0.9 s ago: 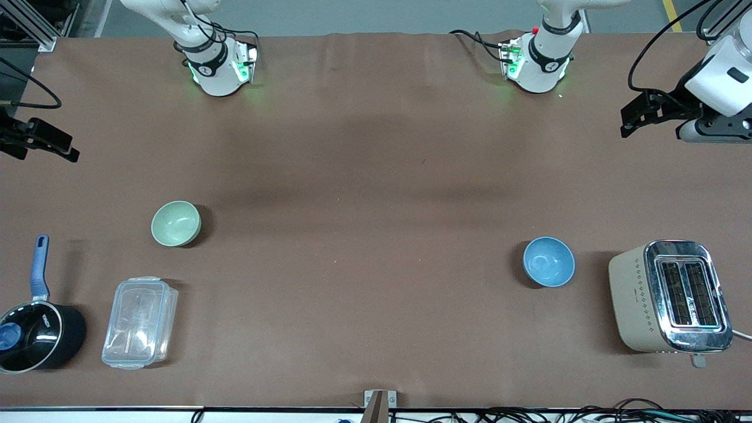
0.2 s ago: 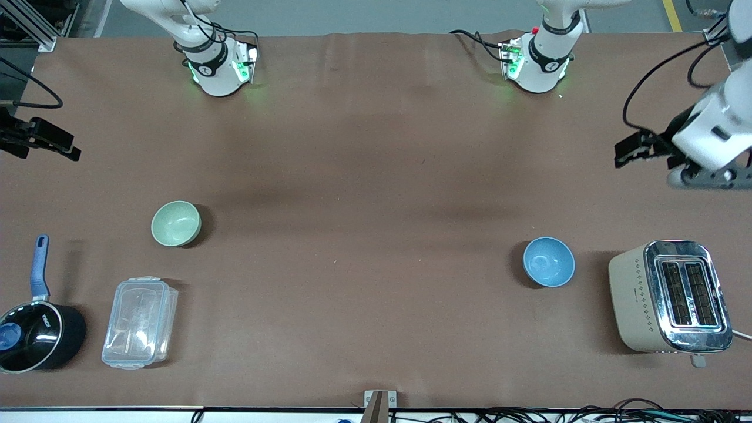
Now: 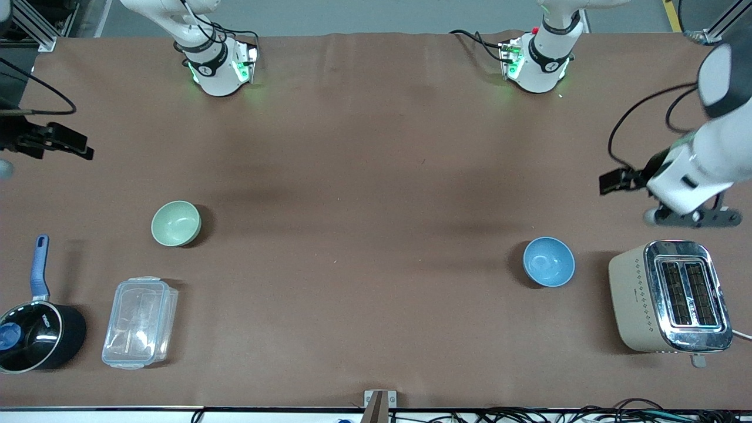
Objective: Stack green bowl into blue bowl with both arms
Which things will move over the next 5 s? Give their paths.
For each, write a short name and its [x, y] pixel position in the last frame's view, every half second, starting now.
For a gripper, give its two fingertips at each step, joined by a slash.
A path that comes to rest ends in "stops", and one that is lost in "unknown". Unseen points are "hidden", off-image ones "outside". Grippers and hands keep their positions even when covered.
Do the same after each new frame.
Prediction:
green bowl: [176, 223] [176, 223] [176, 223] [176, 223] [183, 214] [195, 200] [209, 185] [293, 186] [366, 191] [387, 197] [385, 202]
blue bowl: [549, 261] [549, 261] [549, 261] [541, 264] [469, 254] [419, 238] [379, 221] stops
robot's left gripper: [602, 193]/[646, 194] [565, 246]/[600, 246] [557, 261]/[583, 260] [563, 265]/[567, 264] [486, 252]/[487, 251] [403, 215]/[405, 214] [391, 229]/[402, 224] [472, 244]/[504, 223] [561, 219]/[605, 205] [613, 165]/[666, 161] [637, 150]/[688, 150]
robot's right gripper: [47, 156]/[93, 157] [106, 199]/[142, 198] [141, 209]/[173, 208] [152, 214]/[178, 212] [162, 215]/[171, 215] [162, 200]/[164, 200] [183, 187]/[185, 187] [264, 180]/[266, 181] [347, 185]/[349, 186] [367, 188]/[368, 189] [364, 195]/[366, 196]

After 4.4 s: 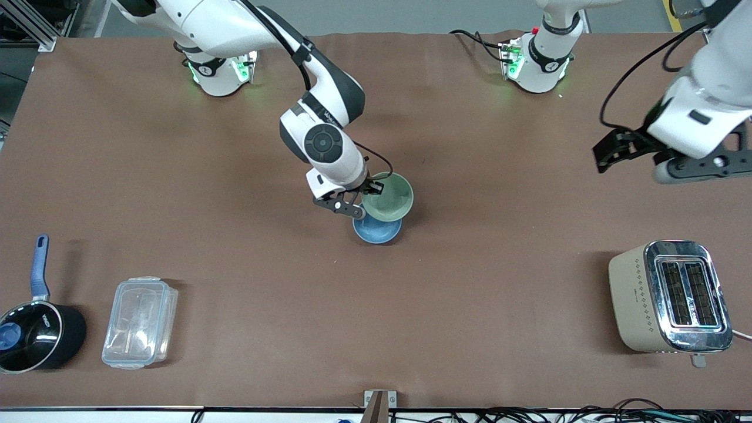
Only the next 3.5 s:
green bowl: [388, 196] [385, 201] [383, 207] [380, 212] [377, 219] stops
robot's left gripper: [601, 169]/[653, 164] [638, 150]/[689, 150] [631, 152]/[681, 152] [627, 153]/[678, 154] [626, 156]/[676, 157] stops
robot's right gripper: [365, 190]/[367, 190] [365, 195]/[366, 195] [358, 201]/[360, 202] [359, 204]/[360, 204] [357, 203]/[363, 205] [332, 193]/[361, 203] [215, 184]/[254, 199] [83, 169]/[129, 177]

